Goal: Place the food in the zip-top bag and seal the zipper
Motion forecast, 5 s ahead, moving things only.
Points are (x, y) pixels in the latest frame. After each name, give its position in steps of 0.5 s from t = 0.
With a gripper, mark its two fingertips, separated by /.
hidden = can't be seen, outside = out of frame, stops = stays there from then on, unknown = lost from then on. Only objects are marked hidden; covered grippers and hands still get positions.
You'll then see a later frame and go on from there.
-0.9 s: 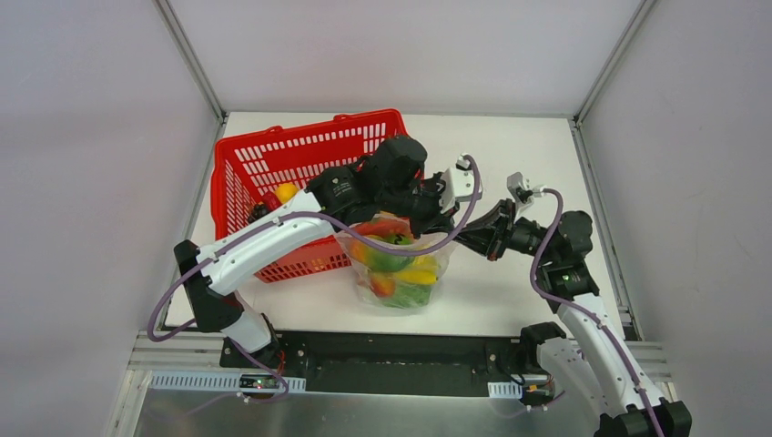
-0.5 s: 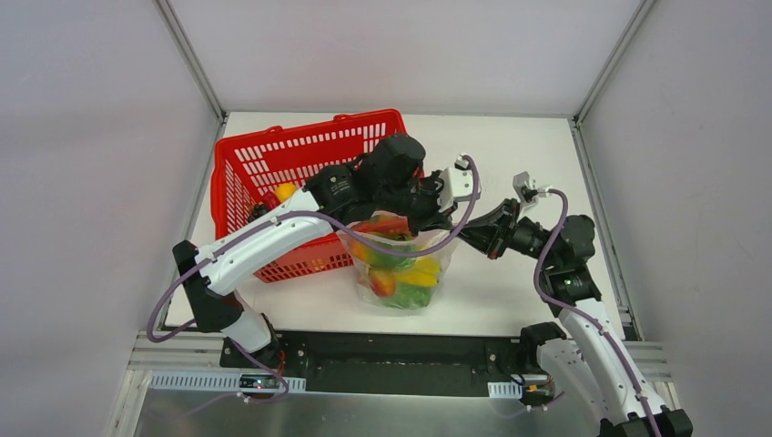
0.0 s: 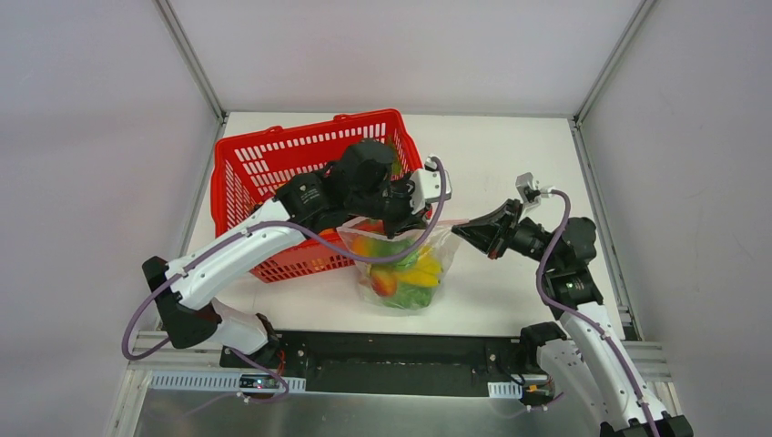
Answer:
robot's left gripper: (428, 222)/(429, 223) (407, 220)/(408, 221) (394, 221)/(394, 222) (399, 227)/(399, 228) (408, 231)/(409, 232) (406, 230)/(406, 231) (391, 231)/(392, 232) (376, 231)/(377, 232) (363, 233)/(364, 234) (353, 231)/(353, 232) (340, 215)/(359, 243)
robot's right gripper: (453, 225)/(453, 225) (454, 227)/(454, 227) (449, 230)/(455, 215) (443, 212)/(450, 189) (411, 238)/(412, 225) (413, 234)/(413, 234) (414, 234)/(414, 234) (416, 235)/(416, 235) (417, 235)/(417, 235) (419, 236)/(419, 236) (430, 227)/(430, 227)

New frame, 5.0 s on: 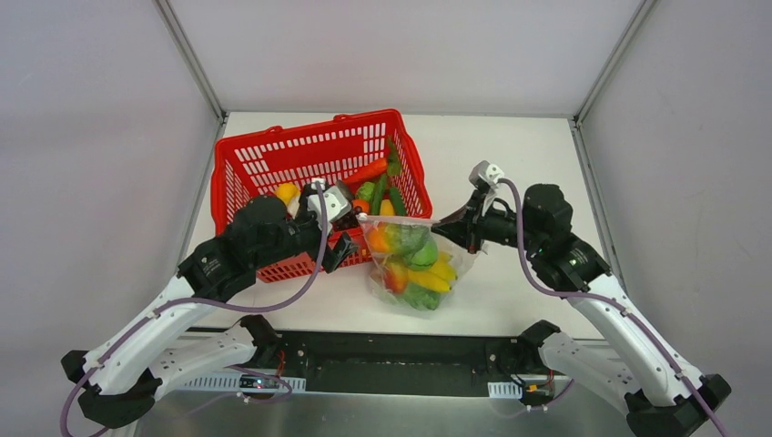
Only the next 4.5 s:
clear zip-top bag of toy food: (415, 263) (475, 220) (485, 193) (521, 202) (503, 221) (486, 232) (473, 241) stops
red plastic basket of toy produce: (317, 192) (317, 192) (317, 192) (317, 192) (317, 192) (317, 188) (316, 182) (314, 171) (311, 162) (307, 152)
robot's left gripper: (339, 214)/(359, 244) (339, 219)/(363, 248) (338, 221)/(362, 250) (338, 221)/(362, 250) (338, 222)/(363, 250) (347, 231)/(368, 263) (355, 251)/(373, 280) (357, 215)/(382, 239) (357, 212)/(383, 234) (299, 206)/(336, 212)
robot's right gripper: (433, 225)/(433, 225) (481, 174)/(481, 174) (514, 168)/(514, 168) (531, 159)/(531, 159) (474, 210)/(479, 210) (446, 217)/(463, 213) (447, 217)/(464, 213) (456, 211)/(478, 211) (470, 204)/(498, 211) (487, 201)/(518, 213)

